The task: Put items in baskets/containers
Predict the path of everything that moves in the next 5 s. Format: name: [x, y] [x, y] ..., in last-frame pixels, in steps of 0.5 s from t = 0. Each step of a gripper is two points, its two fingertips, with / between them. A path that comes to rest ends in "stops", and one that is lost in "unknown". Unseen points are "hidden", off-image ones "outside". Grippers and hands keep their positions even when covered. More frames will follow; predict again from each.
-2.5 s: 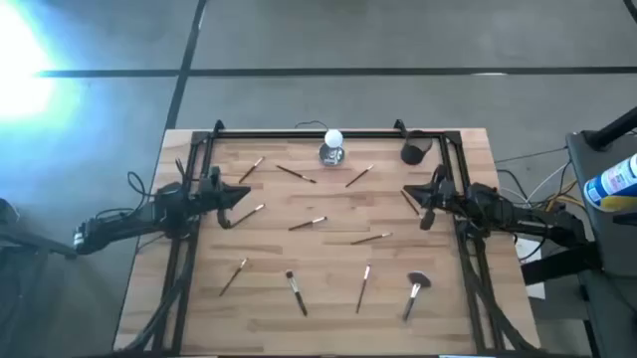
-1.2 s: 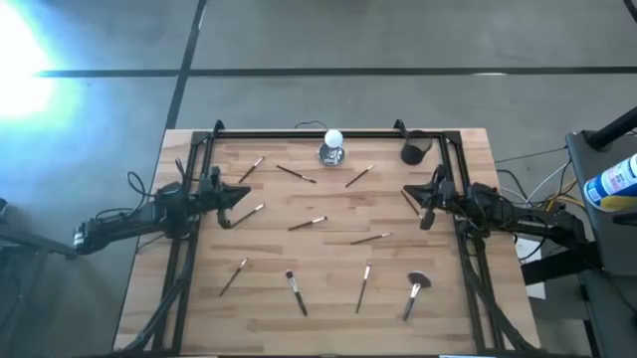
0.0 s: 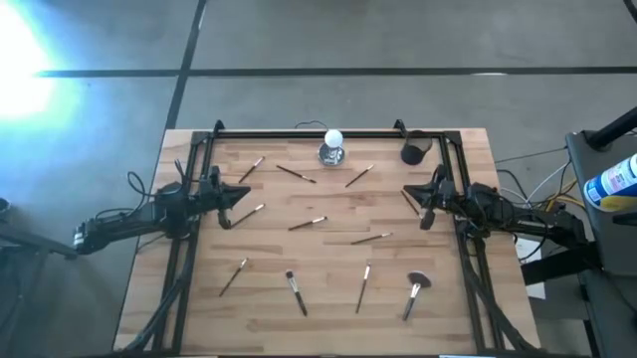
thin black makeup brush: [247, 216] [247, 216] [247, 216] [247, 216] [247, 216] [247, 216] [245, 214] [243, 210] [243, 205] [250, 200] [279, 196]
robot's left gripper: [252, 192]/[252, 192] [252, 191]/[252, 191] [251, 182]/[251, 182] [266, 183]/[266, 183] [270, 200]/[272, 202] [262, 203]/[266, 207] [261, 201]/[265, 205] [264, 202]/[268, 206] [262, 204]/[266, 209] [264, 204]/[264, 205] [305, 181]/[305, 181]
robot's right gripper: [404, 188]/[404, 188] [410, 180]/[410, 180] [414, 173]/[414, 173] stops

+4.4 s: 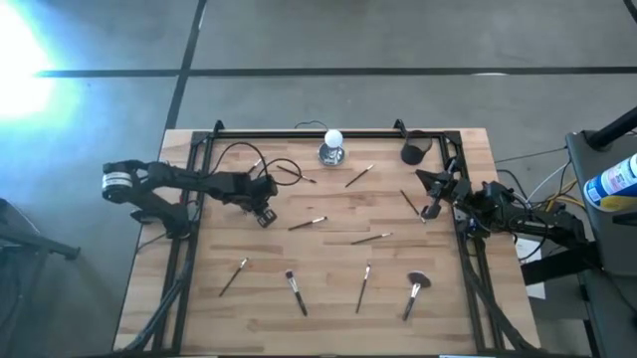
thin black makeup brush: [244, 201] [273, 197] [302, 192] [325, 189] [325, 189] [325, 189] [325, 189] [351, 172] hidden hidden hidden
robot's left gripper: [263, 205]/[264, 206] [295, 185]/[295, 185] [319, 176]/[319, 176] [328, 180]/[328, 180] stops
robot's right gripper: [416, 171]/[416, 171] [415, 172]/[415, 172] [402, 176]/[402, 176] [386, 183]/[386, 183] [349, 194]/[350, 188] [326, 190]/[327, 181] [321, 186]/[321, 184] [351, 166]/[351, 165] [407, 125]/[407, 125] [415, 121]/[416, 121] [413, 126]/[413, 126]

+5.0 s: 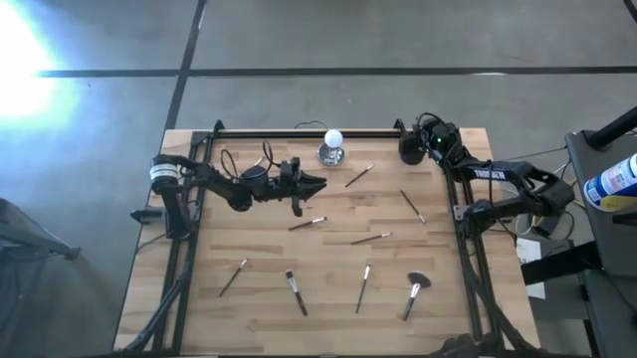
robot's right gripper: [413, 126]/[413, 126] [411, 126]/[412, 126] [412, 123]/[417, 122] [418, 123]/[418, 123] [416, 129]/[416, 129] [408, 127]/[410, 126] [414, 131]/[415, 130] [419, 176]/[419, 176] [420, 208]/[422, 207] [418, 218]/[422, 216] [416, 217]/[416, 217]

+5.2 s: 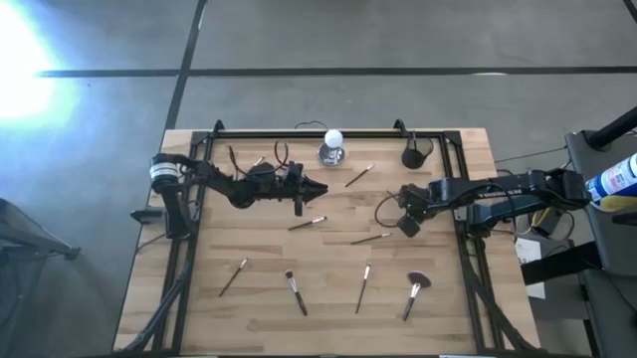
thin black makeup brush: [402, 205] [371, 207] [347, 215] [341, 213] [337, 207] [330, 191] [331, 188] [332, 186] [333, 186] hidden hidden
robot's left gripper: [328, 189]/[328, 191] [330, 213]/[330, 215] [325, 220]/[327, 223] [326, 226]/[327, 229] [325, 226]/[325, 227] [328, 204]/[328, 204] [334, 192]/[334, 193] stops
robot's right gripper: [410, 214]/[410, 214] [385, 207]/[385, 206] [361, 206]/[361, 206] [349, 206]/[349, 206] [347, 209]/[346, 209] [358, 192]/[358, 192] [354, 183]/[355, 177] [331, 176]/[333, 167] [335, 170]/[335, 169] [394, 135]/[394, 135] [419, 118]/[420, 118]

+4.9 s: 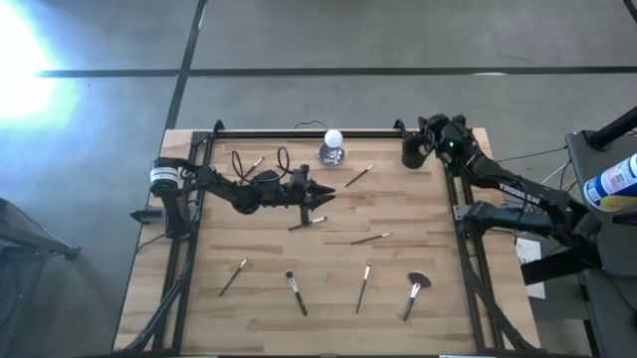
robot's left gripper: [335, 191]/[335, 196] [335, 193]/[335, 198] [335, 194]/[335, 199] [335, 195]/[335, 199] [334, 196]/[335, 200] [335, 208]/[335, 208] [321, 222]/[321, 222] [320, 215]/[325, 221] [324, 213]/[329, 219] [322, 216]/[324, 218] [324, 201]/[324, 201]
robot's right gripper: [419, 119]/[419, 119] [411, 128]/[411, 128] [410, 133]/[410, 133] [410, 130]/[415, 129] [405, 140]/[405, 140] [389, 166]/[389, 166] stops

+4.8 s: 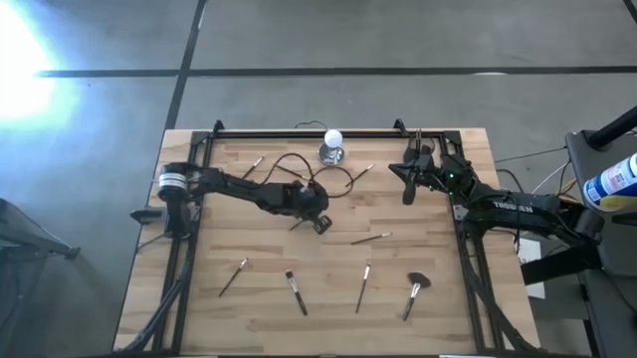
black makeup brush with silver band: [306, 218] [318, 207] [328, 197] [328, 193] [327, 191] [335, 186] [343, 181] [348, 178] hidden hidden hidden
robot's left gripper: [320, 207]/[321, 207] [328, 199]/[328, 199] [327, 190]/[327, 190] [328, 187]/[328, 187] [323, 188]/[323, 188] [322, 189]/[322, 189] [321, 184]/[321, 185] [321, 186]/[322, 189] stops
robot's right gripper: [389, 166]/[389, 166] [389, 166]/[389, 166] [387, 166]/[387, 166] [373, 184]/[374, 178] [341, 194]/[342, 184] [320, 196]/[320, 187] [323, 189]/[323, 189] [376, 153]/[376, 153] [417, 121]/[417, 121] [411, 125]/[412, 125] [411, 130]/[411, 130]

